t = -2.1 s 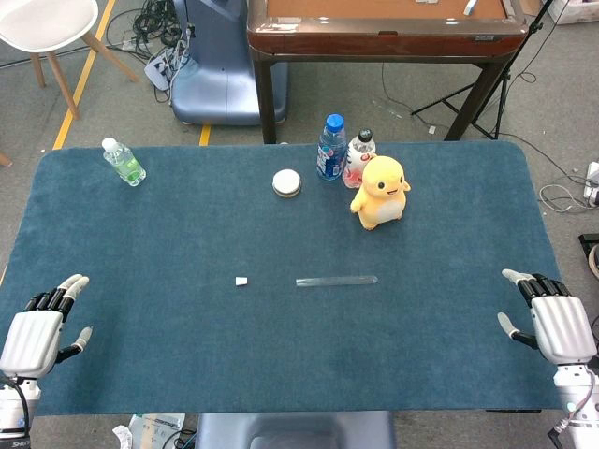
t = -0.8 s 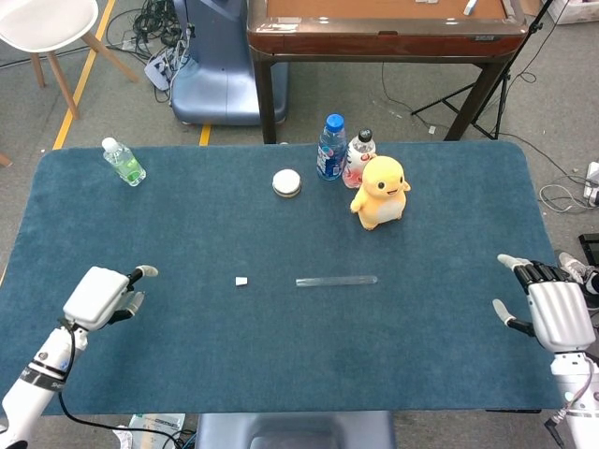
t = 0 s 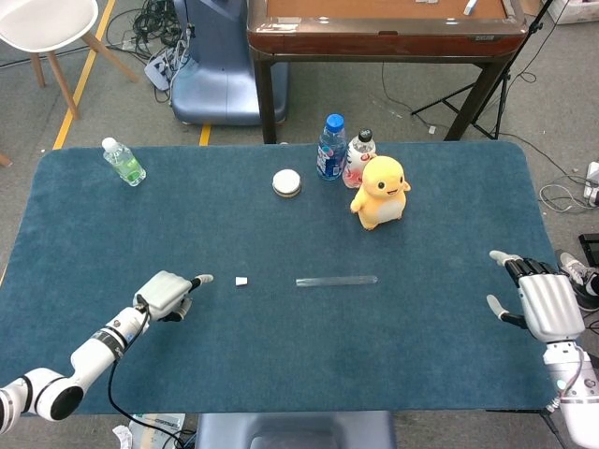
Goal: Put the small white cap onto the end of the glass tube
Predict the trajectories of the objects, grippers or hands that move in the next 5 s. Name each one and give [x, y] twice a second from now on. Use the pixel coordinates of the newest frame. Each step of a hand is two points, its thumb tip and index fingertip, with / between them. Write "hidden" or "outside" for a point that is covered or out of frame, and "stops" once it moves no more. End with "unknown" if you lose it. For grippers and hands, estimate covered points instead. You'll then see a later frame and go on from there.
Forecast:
small white cap: [241, 281] [241, 281] [241, 281] [241, 281] [245, 281] [252, 280] stops
left robot hand: [189, 300]/[212, 278] [201, 302]/[224, 282] [205, 301]/[226, 282] [212, 301]/[234, 282] [218, 299]/[239, 280] [226, 297]/[248, 279] [228, 294]/[250, 270] [233, 291]/[252, 265] [244, 290]/[254, 271] [251, 287]/[259, 272] [252, 286]/[259, 272]
right robot hand: [489, 297]/[490, 254] [493, 299]/[496, 256] [497, 301]/[501, 258] [501, 302]/[505, 260] [503, 304]/[508, 262] [506, 305]/[512, 263] [507, 305]/[513, 262] [506, 305]/[512, 263] [506, 307]/[512, 265] [511, 309]/[517, 267] [512, 310]/[520, 268]

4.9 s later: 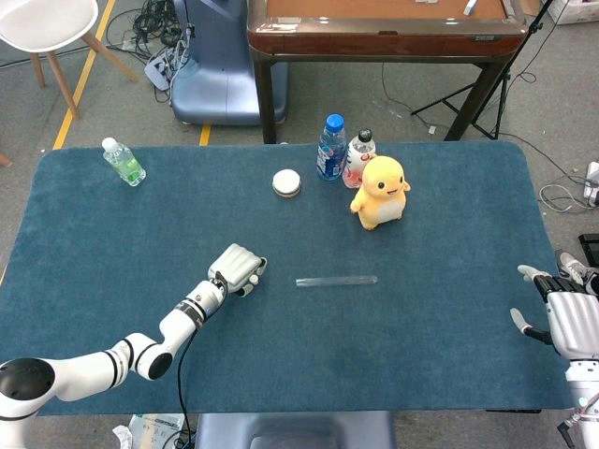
small white cap: [254, 279] [254, 279] [254, 278] [252, 274] [235, 277] [224, 283] [227, 287] [226, 289] [227, 290] [226, 287] [218, 260]
clear glass tube: [336, 281] [336, 281] [336, 281] [336, 281] [336, 281] [336, 281] [336, 281] [336, 281] [336, 283] [333, 282] [310, 272]
left robot hand: [252, 286]/[259, 272] [253, 284]/[258, 273] [254, 283]/[257, 273] [255, 278]/[255, 269] [237, 282]/[238, 273] [226, 288]/[227, 279] [230, 291]/[230, 282] [230, 293]/[230, 283] [231, 294]/[231, 284] [230, 291]/[229, 283] [218, 265]/[218, 254]
right robot hand: [512, 310]/[519, 268] [513, 310]/[520, 268] [514, 311]/[521, 268] [503, 306]/[507, 264] [418, 291]/[413, 261] [346, 286]/[341, 271] [335, 286]/[331, 269] [333, 287]/[331, 274] [332, 288]/[331, 277] [328, 287]/[328, 276] [305, 279]/[306, 266]

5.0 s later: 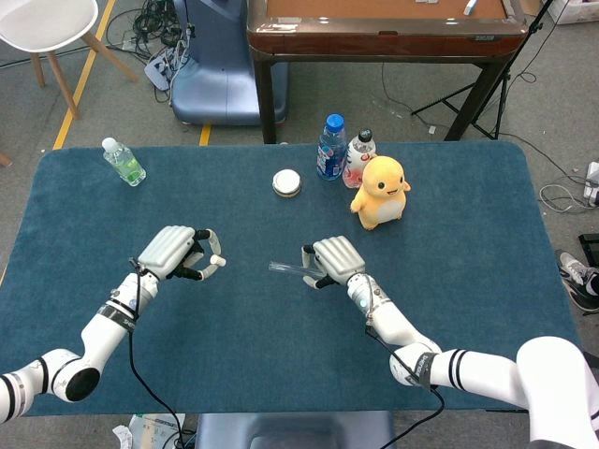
small white cap: [218, 260] [216, 249] [226, 252] [232, 256] [234, 258] [233, 257] [232, 260] [251, 263] [271, 263] [278, 257] [278, 260]
clear glass tube: [310, 272] [293, 268] [282, 269] [278, 270] [279, 271] [278, 272] [278, 273] [295, 269] [313, 267] [319, 267] [318, 271]
left robot hand: [218, 265]/[218, 254] [215, 254]/[215, 242] [224, 257]/[224, 245] [230, 262]/[231, 249] [233, 263]/[234, 251] [234, 263]/[235, 251] [236, 266]/[243, 243] [228, 264]/[235, 220] [218, 268]/[226, 216] [213, 271]/[221, 219] [203, 267]/[210, 216]
right robot hand: [305, 279]/[306, 266] [284, 274]/[286, 262] [273, 274]/[275, 262] [270, 275]/[271, 263] [268, 275]/[270, 263] [264, 275]/[267, 262] [265, 276]/[267, 264] [287, 274]/[289, 262] [305, 273]/[307, 261] [310, 272]/[309, 259] [315, 267]/[310, 244]

